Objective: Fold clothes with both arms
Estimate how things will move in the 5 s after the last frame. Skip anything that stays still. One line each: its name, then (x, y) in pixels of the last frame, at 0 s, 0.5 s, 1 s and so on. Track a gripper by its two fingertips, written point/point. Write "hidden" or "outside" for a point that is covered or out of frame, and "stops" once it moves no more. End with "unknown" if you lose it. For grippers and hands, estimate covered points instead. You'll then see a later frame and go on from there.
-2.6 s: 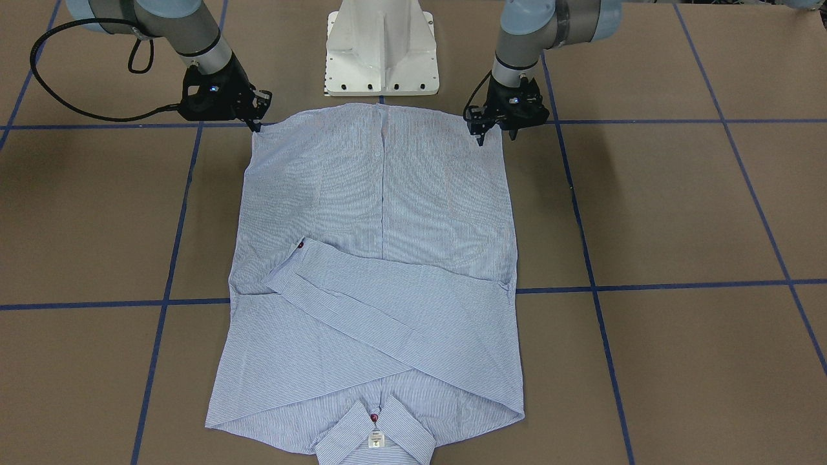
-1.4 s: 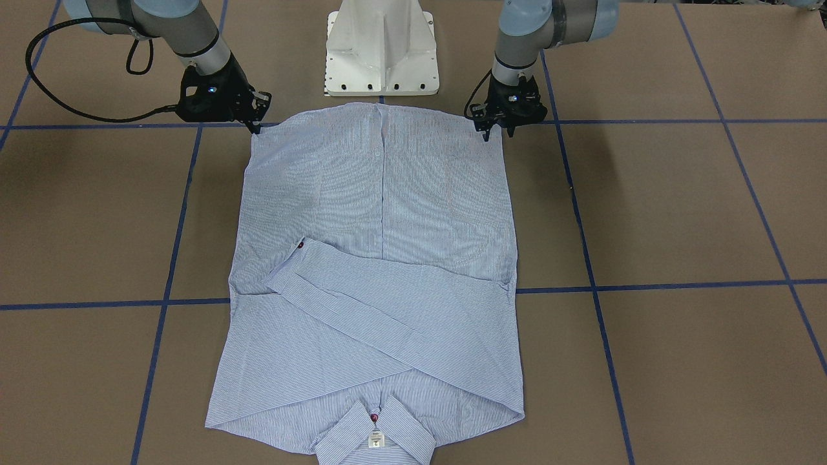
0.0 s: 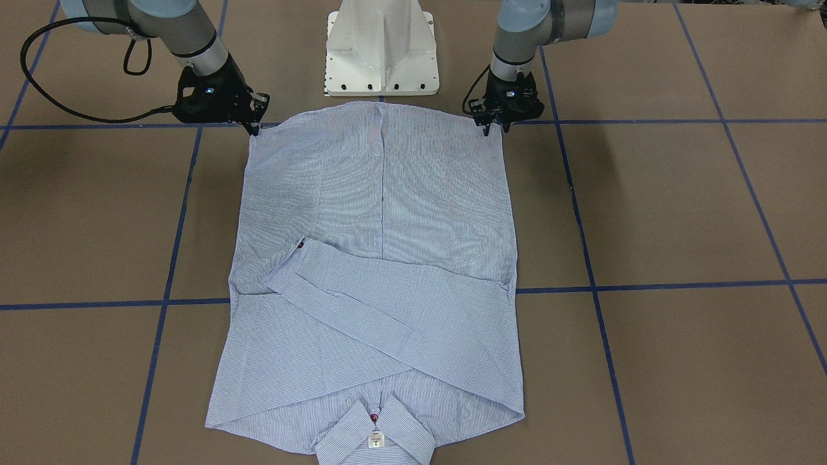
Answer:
light blue striped shirt: (375, 280) (375, 280) (375, 280) (375, 280) (376, 278) (381, 265) (389, 246) (394, 225) (399, 204) (400, 209) (401, 214)
robot's left gripper: (504, 131)/(485, 133) (502, 131)/(486, 133) (500, 131)/(488, 133) (497, 131)/(490, 132) (491, 125)/(491, 125) (492, 84)/(492, 84) (497, 62)/(496, 62) (498, 38)/(498, 38) (488, 15)/(487, 15) (487, 15)/(486, 15) (484, 48)/(484, 48)
robot's right gripper: (256, 134)/(256, 134) (256, 135)/(255, 135) (255, 135)/(255, 135) (255, 136)/(254, 136) (254, 135)/(254, 135) (260, 114)/(260, 114) (262, 86)/(262, 86) (257, 65)/(256, 66) (259, 44)/(259, 44) (258, 44)/(258, 44) (264, 86)/(263, 86)

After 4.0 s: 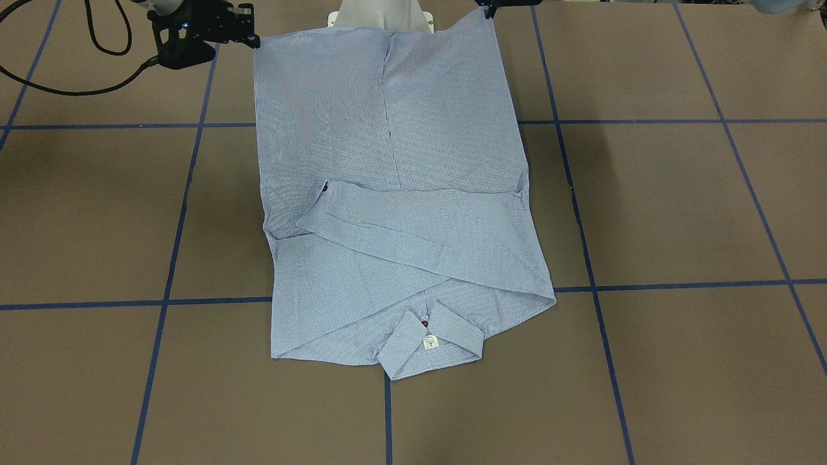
light blue striped shirt: (399, 204) (400, 209) (401, 214) (404, 225) (407, 243) (408, 253) (408, 258) (410, 262) stops
robot's left gripper: (488, 16)/(488, 16) (487, 14)/(486, 14) (485, 46)/(484, 46) (498, 88)/(497, 88) (522, 144)/(521, 144) (547, 196)/(546, 196) (549, 218)/(548, 218) (558, 248)/(557, 248) (579, 268)/(578, 268) (581, 270)/(580, 270) (585, 273)/(570, 274)
robot's right gripper: (259, 45)/(258, 45) (258, 43)/(258, 43) (263, 84)/(262, 84) (275, 128)/(275, 128) (278, 185)/(278, 185) (275, 234)/(275, 234) (280, 270)/(280, 270) (273, 292)/(273, 292) (268, 303)/(267, 303) (270, 312)/(270, 312) (271, 314)/(266, 313)

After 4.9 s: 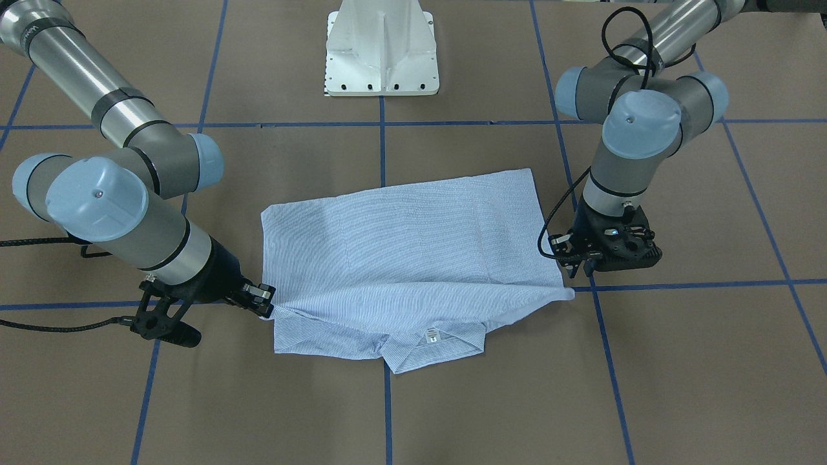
robot's left gripper: (581, 273)/(575, 274) (603, 269)/(556, 273) (603, 267)/(554, 271) (602, 261)/(551, 264) stops
robot's right gripper: (270, 314)/(268, 313) (283, 313)/(247, 308) (304, 280)/(260, 278) (299, 246)/(257, 245) (290, 239)/(250, 238) (292, 235)/(259, 234) (287, 234)/(270, 234) (278, 230)/(278, 230) (274, 224)/(272, 224) (275, 219)/(275, 219) (269, 210)/(269, 210)

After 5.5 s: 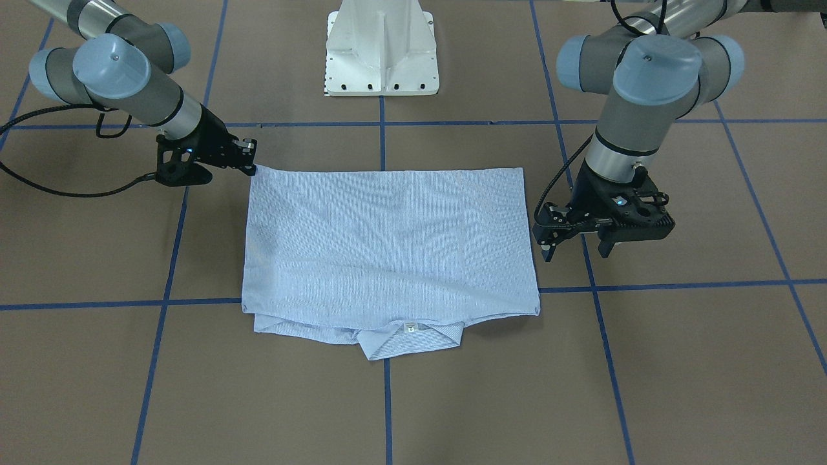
light blue striped shirt: (389, 256) (361, 230) (332, 205) (315, 189) (308, 182) (301, 175) stops
robot's left gripper: (599, 255)/(547, 258) (600, 255)/(548, 258) (599, 255)/(547, 258) (599, 255)/(547, 258) (594, 243)/(543, 245) (526, 174)/(482, 175) (465, 118)/(428, 125) (452, 111)/(421, 122) (449, 120)/(419, 132) (447, 126)/(421, 139) (444, 129)/(423, 139)
robot's right gripper: (255, 175)/(255, 175) (251, 149)/(251, 149) (218, 107)/(218, 107) (196, 66)/(196, 66) (210, 68)/(194, 66) (228, 97)/(192, 97) (217, 110)/(182, 114) (220, 115)/(185, 120) (223, 116)/(188, 122) (225, 121)/(189, 125) (226, 127)/(190, 130)

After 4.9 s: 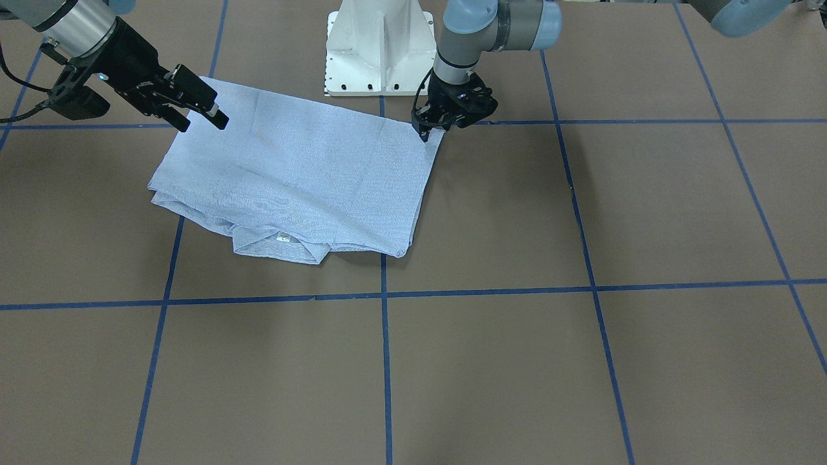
light blue striped shirt: (300, 173) (300, 173) (300, 173) (307, 189) (320, 219) (333, 248) (345, 270) (354, 287) stops
robot's left gripper: (444, 129)/(423, 139) (442, 130)/(424, 138) (434, 136)/(432, 137) (443, 157)/(442, 157) (441, 225)/(441, 225) (441, 317)/(440, 317) (444, 375)/(443, 376) (441, 386)/(439, 386) (468, 371)/(428, 373) (513, 311)/(467, 307) (524, 291)/(479, 284)
robot's right gripper: (226, 127)/(190, 130) (225, 129)/(189, 132) (223, 130)/(187, 132) (222, 131)/(186, 133) (222, 131)/(186, 133) (218, 133)/(182, 135) (215, 134)/(179, 136) (213, 142)/(177, 143) (227, 190)/(188, 190) (249, 240)/(206, 238) (272, 256)/(230, 257)

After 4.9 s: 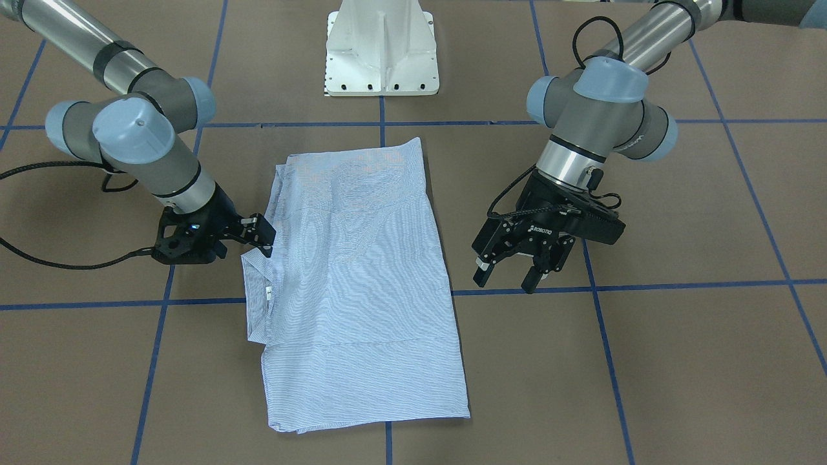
robot's left gripper: (524, 292)/(479, 285) (524, 290)/(480, 283) (524, 290)/(479, 283) (523, 289)/(479, 282) (524, 290)/(479, 282) (523, 290)/(479, 282) (523, 289)/(478, 282) (521, 289)/(477, 281) (512, 278)/(468, 270) (486, 218)/(445, 212) (444, 162)/(408, 157)
robot's right gripper: (268, 255)/(226, 256) (280, 258)/(241, 262) (287, 264)/(259, 268) (278, 269)/(257, 273) (273, 271)/(264, 273) (272, 272)/(269, 273) (271, 268)/(270, 268) (261, 263)/(261, 263) (270, 261)/(250, 265) (274, 232)/(226, 244) (264, 204)/(215, 215)

